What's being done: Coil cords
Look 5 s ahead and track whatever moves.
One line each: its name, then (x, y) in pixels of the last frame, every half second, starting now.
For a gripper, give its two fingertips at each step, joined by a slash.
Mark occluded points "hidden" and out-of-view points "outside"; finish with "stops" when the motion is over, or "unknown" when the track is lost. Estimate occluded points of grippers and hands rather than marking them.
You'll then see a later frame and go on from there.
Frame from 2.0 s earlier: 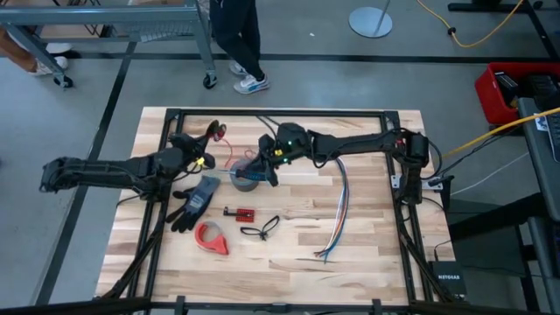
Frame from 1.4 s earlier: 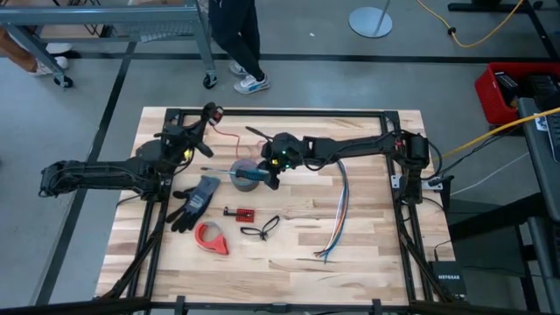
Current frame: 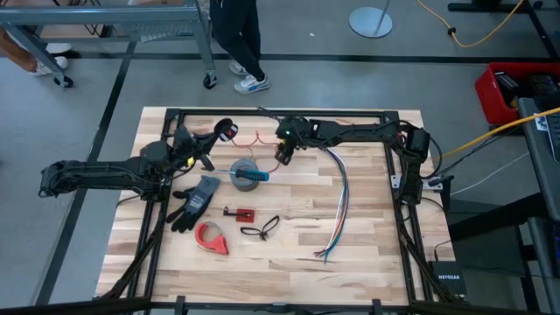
black wire spool: (226, 130) (227, 131) (235, 138) (252, 148) (270, 151) (282, 155) (284, 163) (285, 168) stops
thin red cord: (260, 150) (263, 154) (267, 156) (273, 157) (278, 162) (282, 166) stops
robot's left gripper: (220, 133)/(220, 133) (220, 134)/(220, 134) (229, 141)/(229, 141) (246, 148)/(246, 148) (260, 149)/(260, 149) (274, 152)/(274, 152) (277, 162)/(277, 162) stops
robot's right gripper: (281, 147)/(287, 138) (292, 146)/(298, 136) (298, 135)/(301, 122) (299, 142)/(301, 130) (304, 155)/(305, 143) (305, 162)/(304, 151) (304, 161)/(304, 150) (300, 168)/(300, 155) (295, 170)/(294, 156) (292, 170)/(291, 156) (291, 165)/(291, 159)

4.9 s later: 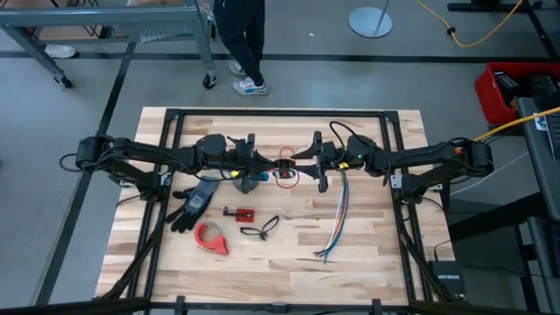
black wire spool: (285, 169) (285, 169) (286, 168) (283, 161) (287, 143) (291, 130) (293, 125) (296, 118) stops
thin red cord: (284, 169) (285, 169) (285, 169) (285, 168) (286, 162) (288, 158) stops
robot's left gripper: (278, 165)/(278, 165) (278, 165)/(278, 165) (278, 163)/(278, 165) (275, 149)/(275, 156) (261, 148)/(262, 153) (276, 150)/(277, 156) (286, 146)/(287, 152) (286, 143)/(287, 149) (288, 143)/(289, 149) stops
robot's right gripper: (291, 167)/(291, 158) (292, 166)/(291, 165) (292, 165)/(292, 165) (290, 158)/(290, 158) (299, 137)/(299, 137) (301, 127)/(301, 127) (303, 124)/(303, 124) (309, 114)/(309, 114) (306, 111)/(306, 111) (307, 111)/(307, 111) (305, 115)/(305, 115)

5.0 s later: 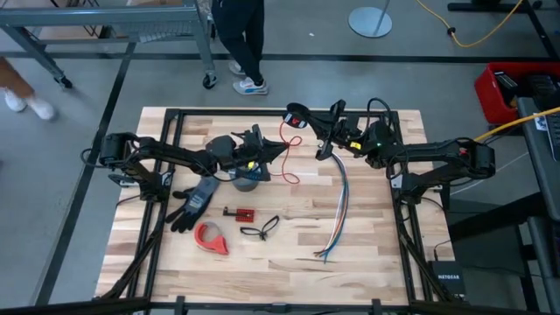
black wire spool: (297, 115) (299, 112) (297, 109) (284, 109) (283, 111) (283, 111) (282, 110) (281, 109) (282, 114) (291, 125) (295, 136)
thin red cord: (287, 157) (287, 157) (286, 157) (280, 154) (278, 155) (277, 156) (276, 157) (275, 159) (273, 163) stops
robot's left gripper: (289, 145)/(289, 145) (290, 151)/(291, 153) (292, 149)/(293, 157) (291, 145)/(293, 153) (291, 146)/(293, 153) (290, 143)/(292, 150) (290, 144)/(293, 152) (291, 149)/(293, 154) (290, 152)/(290, 152) stops
robot's right gripper: (305, 115)/(305, 115) (308, 111)/(308, 111) (305, 108)/(305, 108) (293, 108)/(293, 108) (292, 110)/(292, 110) (291, 110)/(291, 110) (290, 109)/(290, 109) (291, 108)/(291, 108) (291, 113)/(291, 113) (304, 123)/(304, 123) (306, 134)/(306, 134)

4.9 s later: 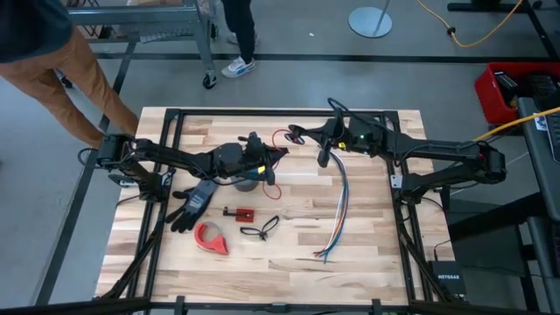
black wire spool: (296, 134) (291, 143) (280, 144) (273, 142) (272, 141) (271, 139) (271, 134) (271, 134) (271, 139) (271, 144) (272, 144)
robot's left gripper: (288, 150)/(288, 150) (288, 150)/(288, 150) (288, 150)/(289, 150) (289, 152)/(289, 152) (292, 153)/(292, 153) (293, 152)/(293, 152) (292, 150)/(295, 156) (288, 143)/(291, 149) (285, 140)/(287, 144) (285, 141)/(286, 143) (288, 160)/(289, 167)
robot's right gripper: (305, 132)/(305, 132) (300, 140)/(300, 140) (291, 141)/(291, 141) (283, 144)/(283, 144) (279, 139)/(279, 139) (279, 138)/(279, 138) (279, 129)/(279, 129) (279, 127)/(279, 127) (278, 135)/(278, 135) stops

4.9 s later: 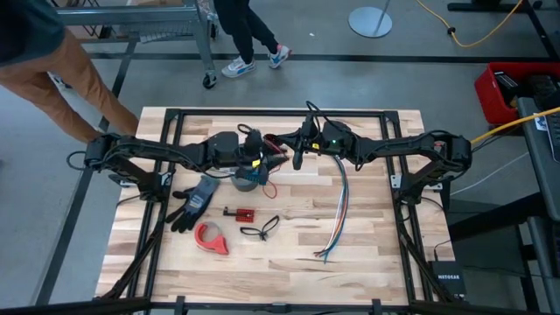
black wire spool: (271, 144) (273, 144) (275, 145) (277, 145) (283, 164) (281, 162) stops
thin red cord: (272, 171) (273, 174) (273, 176) (274, 178) (277, 185) stops
robot's left gripper: (288, 153)/(289, 159) (279, 177)/(278, 183) (260, 161)/(263, 166) (254, 160)/(257, 167) (265, 149)/(267, 157) (271, 154)/(272, 163) (273, 154)/(274, 162) (278, 154)/(279, 162) (278, 156)/(278, 160) stops
robot's right gripper: (278, 137)/(278, 137) (278, 136)/(278, 136) (278, 134)/(278, 134) (284, 139)/(284, 139) (287, 156)/(287, 156) (286, 153)/(286, 153) stops

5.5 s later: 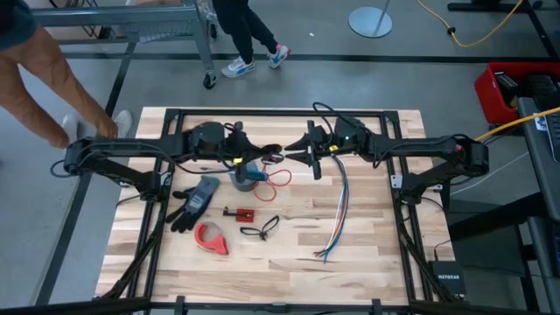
black wire spool: (272, 154) (272, 162) (271, 163) (272, 166) (274, 165) (274, 164) (276, 147) (279, 124) (280, 119) (281, 117) (285, 118)
thin red cord: (272, 181) (272, 186) (272, 186) (272, 186) (272, 186) (273, 186) (273, 179) (274, 171) (274, 168) stops
robot's left gripper: (267, 153)/(267, 153) (268, 160)/(268, 160) (268, 161)/(268, 161) (269, 164)/(269, 164) (270, 165)/(270, 165) (270, 165)/(270, 165) (262, 161)/(262, 165) (262, 156)/(263, 160) (269, 149)/(270, 152) (274, 157)/(275, 161) (272, 149)/(273, 152)
robot's right gripper: (286, 156)/(285, 150) (283, 157)/(282, 151) (282, 164)/(281, 157) (280, 164)/(279, 157) (280, 162)/(279, 160) (280, 161)/(280, 160) (280, 155)/(280, 154) (288, 121)/(288, 121) (290, 117)/(290, 117) (289, 118)/(289, 118) (296, 118)/(296, 117)

